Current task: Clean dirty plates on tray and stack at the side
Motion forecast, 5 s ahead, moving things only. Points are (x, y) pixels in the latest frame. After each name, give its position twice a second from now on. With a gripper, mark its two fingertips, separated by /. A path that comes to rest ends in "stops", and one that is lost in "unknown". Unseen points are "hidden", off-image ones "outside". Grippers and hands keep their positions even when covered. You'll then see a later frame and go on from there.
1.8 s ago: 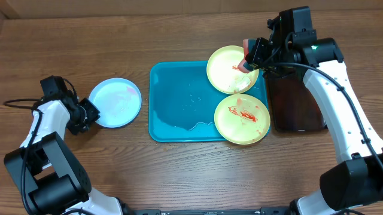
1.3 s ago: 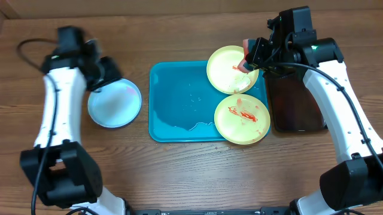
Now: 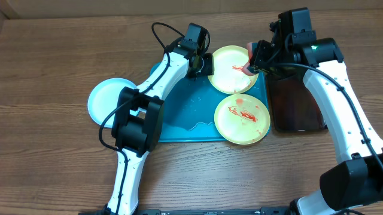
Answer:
yellow plate with small red smear: (232, 70) (235, 70) (233, 70) (216, 76) (201, 93) (200, 94) (199, 96) (197, 96) (197, 96) stops
pink sponge: (250, 59) (258, 65) (264, 69) (256, 71) (225, 78) (219, 89) (210, 97) (195, 98) (200, 101) (206, 91) (190, 94)
left gripper: (213, 63)/(213, 71) (216, 64)/(216, 71) (215, 66)/(214, 71) (197, 72)/(196, 76) (180, 91)/(178, 95) (179, 95)/(177, 98) (178, 98)/(175, 101) (175, 99)/(172, 102) (175, 99)/(172, 102) (174, 99)/(172, 103) (172, 100)/(169, 103)
right gripper: (253, 51)/(250, 67) (260, 56)/(257, 72) (265, 60)/(263, 76) (257, 62)/(256, 78) (226, 70)/(226, 85) (218, 81)/(221, 93) (208, 90)/(212, 101) (194, 91)/(197, 103) (198, 94)/(203, 106) (203, 86)/(209, 95) (188, 87)/(193, 98)

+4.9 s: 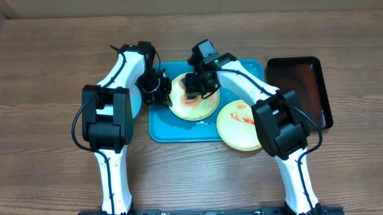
pink sponge: (189, 93) (198, 99) (207, 104) (207, 93) (190, 99) (191, 109) (208, 105) (198, 108) (189, 110) (191, 112) (206, 104)
right gripper: (187, 86)/(191, 97) (195, 92)/(201, 103) (203, 98)/(211, 106) (203, 88)/(211, 95) (186, 93)/(194, 100) (187, 103)/(196, 112) (202, 100)/(212, 107) (193, 102)/(203, 110) (185, 103)/(194, 113) (186, 104)/(195, 114) (201, 99)/(210, 106)

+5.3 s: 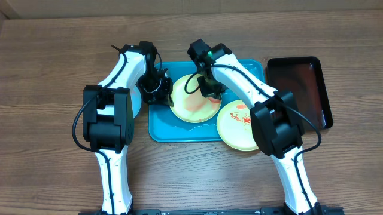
yellow plate with small red smear: (196, 99) (196, 99) (179, 88) (165, 78) (164, 71) (163, 64) (174, 56) (174, 54) (183, 88) (138, 89) (107, 93)
pink sponge: (213, 96) (217, 81) (233, 78) (238, 75) (249, 71) (259, 67) (262, 68) stops
left gripper: (173, 100)/(171, 104) (173, 100)/(171, 104) (159, 80)/(156, 83) (152, 72)/(148, 75) (152, 69)/(148, 73) (152, 67)/(148, 70) (165, 59)/(159, 57) (167, 57)/(160, 56) (169, 75)/(166, 76) (120, 85)/(117, 87) (86, 96)/(84, 99)
right gripper: (207, 92)/(218, 97) (211, 78)/(221, 82) (228, 74)/(238, 78) (233, 72)/(243, 76) (243, 68)/(253, 72) (253, 63)/(264, 67) (256, 64)/(267, 68) stops

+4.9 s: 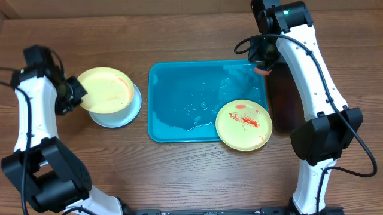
yellow plate with small red smear: (106, 90) (111, 100) (114, 102) stops
yellow plate with large red smear: (244, 125) (244, 125) (244, 125) (244, 125) (244, 125) (244, 125) (244, 125) (244, 125) (244, 125) (242, 120) (226, 108)
pink sponge: (262, 69) (263, 70) (262, 70) (262, 70) (262, 70) (261, 70) (261, 70) (261, 70) (261, 70) (260, 70) (250, 69)
left gripper: (84, 93)/(82, 96) (92, 104)/(90, 107) (125, 90)/(124, 97) (172, 71)/(171, 83) (212, 90)/(207, 101) (229, 108)/(222, 115) (226, 109)/(220, 115) (225, 109)/(220, 114) (225, 110)/(221, 115) (222, 108)/(218, 112) (205, 99)/(202, 103)
right gripper: (256, 65)/(267, 69) (257, 66)/(267, 70) (256, 66)/(267, 70) (256, 66)/(267, 70) (256, 65)/(266, 70) (256, 66)/(266, 70) (256, 66)/(266, 70) (256, 66)/(266, 70) (256, 66)/(266, 70) (255, 65)/(265, 70) (245, 64)/(255, 69)

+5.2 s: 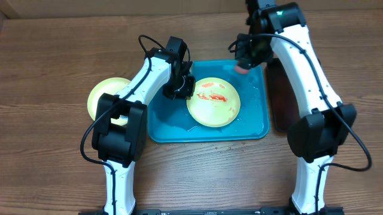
yellow plate with large red smear: (214, 102) (213, 106) (211, 106) (209, 97) (202, 94) stops
pink sponge: (242, 68) (237, 72) (236, 74) (236, 75) (236, 76) (237, 76) (237, 76) (237, 76) (237, 76) (237, 76) (234, 76)
left gripper: (193, 93)/(189, 97) (190, 99)/(187, 104) (189, 101)/(186, 106) (190, 88)/(186, 92) (189, 81)/(184, 85) (192, 73)/(187, 84) (192, 71)/(188, 85) (186, 76)/(184, 87) (183, 83)/(181, 91) (185, 90)/(181, 95) (185, 89)/(181, 94)
right gripper: (238, 63)/(247, 68) (233, 67)/(242, 72) (232, 69)/(241, 74) (232, 69)/(241, 75) (232, 70)/(241, 76) (233, 71)/(242, 76) (233, 71)/(242, 76) (233, 70)/(242, 76) (233, 70)/(242, 76) (233, 70)/(242, 76) (229, 71)/(239, 76)

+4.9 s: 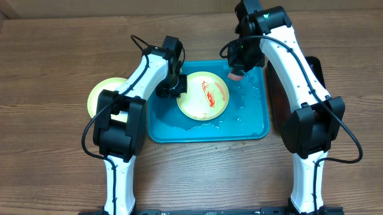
pink sponge: (236, 75) (225, 84) (221, 94) (204, 98) (195, 106) (219, 99) (216, 91) (196, 101) (206, 103) (221, 97) (219, 94)
right gripper: (232, 69)/(241, 75) (221, 78)/(230, 83) (216, 88)/(225, 94) (200, 91)/(207, 101) (192, 99)/(199, 109) (215, 93)/(223, 101) (211, 87)/(220, 93) (193, 94)/(200, 103) (203, 96)/(210, 106) (216, 92)/(225, 99) (214, 89)/(224, 97)

